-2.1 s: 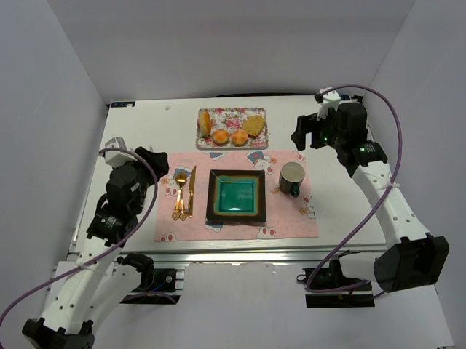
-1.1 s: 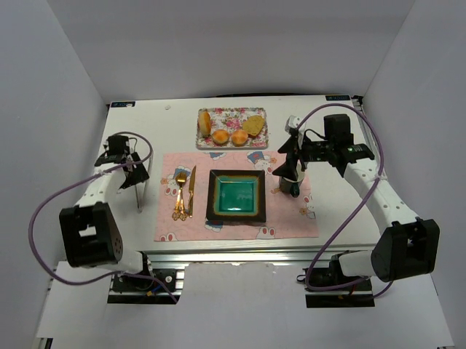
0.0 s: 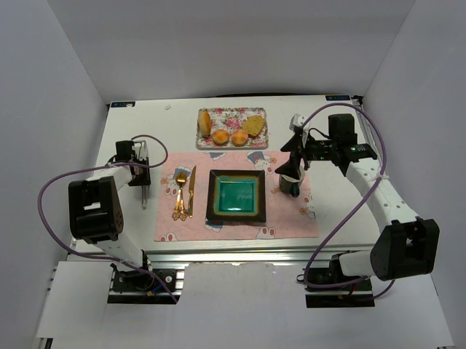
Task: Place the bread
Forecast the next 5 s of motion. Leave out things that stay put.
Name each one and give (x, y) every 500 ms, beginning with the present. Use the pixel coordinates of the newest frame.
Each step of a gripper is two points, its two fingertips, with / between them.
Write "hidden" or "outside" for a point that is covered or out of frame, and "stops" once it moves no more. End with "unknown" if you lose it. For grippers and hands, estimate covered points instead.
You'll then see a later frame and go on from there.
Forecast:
metal tongs: (144, 174) (155, 163) (187, 138) (192, 136) (195, 134) (195, 135) (196, 137) (220, 193) (221, 204) (215, 196) (205, 172)
orange bagel: (205, 124) (205, 124) (205, 124) (205, 124) (205, 123) (205, 121) (210, 118) (245, 172) (244, 187) (236, 189) (236, 189)
robot's left gripper: (142, 184)/(148, 183) (157, 167)/(159, 167) (185, 146)/(193, 144) (187, 142)/(196, 139) (189, 142)/(199, 139) (191, 143)/(197, 142) (194, 139)/(199, 138) (217, 196)/(221, 195) (216, 210)/(224, 208) (209, 204)/(219, 202) (210, 182)/(213, 182)
robot's right gripper: (274, 170)/(280, 150) (278, 168)/(284, 148) (278, 168)/(285, 148) (279, 169)/(287, 149) (279, 170)/(287, 151) (280, 169)/(287, 150) (281, 169)/(289, 150) (285, 167)/(293, 147) stops

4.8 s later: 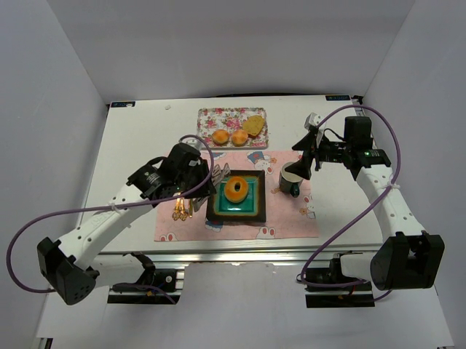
metal tongs: (210, 187) (199, 154) (203, 144) (206, 141) (206, 142) (205, 144) stops
robot's left gripper: (205, 192)/(215, 191) (206, 160)/(208, 160) (201, 148)/(209, 145) (203, 148)/(211, 144) (200, 149)/(208, 145) (201, 152)/(210, 148) (202, 154)/(211, 150) (203, 157)/(213, 152) (208, 156)/(212, 154) (209, 154)/(211, 152) (209, 146)/(212, 144)

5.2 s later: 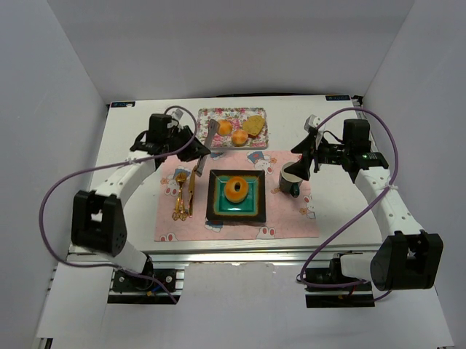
metal tongs: (206, 147) (221, 185) (223, 203) (224, 205) (228, 208) (228, 206) (226, 197) (189, 175) (146, 164) (143, 171) (143, 171)
round bread roll: (224, 128) (248, 163) (245, 189) (248, 191) (252, 200) stops
robot's left gripper: (207, 154)/(210, 152) (220, 191)/(223, 190) (223, 212)/(226, 212) (223, 211)/(227, 211) (225, 214)/(231, 215) (223, 212)/(231, 214) (224, 201)/(231, 202) (187, 169)/(189, 169) (146, 172)/(148, 172) (139, 178)/(148, 176) (126, 176)/(147, 170)
robot's right gripper: (284, 169)/(291, 151) (284, 169)/(291, 151) (284, 169)/(291, 150) (284, 169)/(291, 150) (284, 169)/(291, 150) (284, 169)/(291, 150) (284, 169)/(291, 150) (284, 169)/(291, 150) (284, 169)/(290, 150) (284, 169)/(291, 150) (292, 158)/(307, 146)

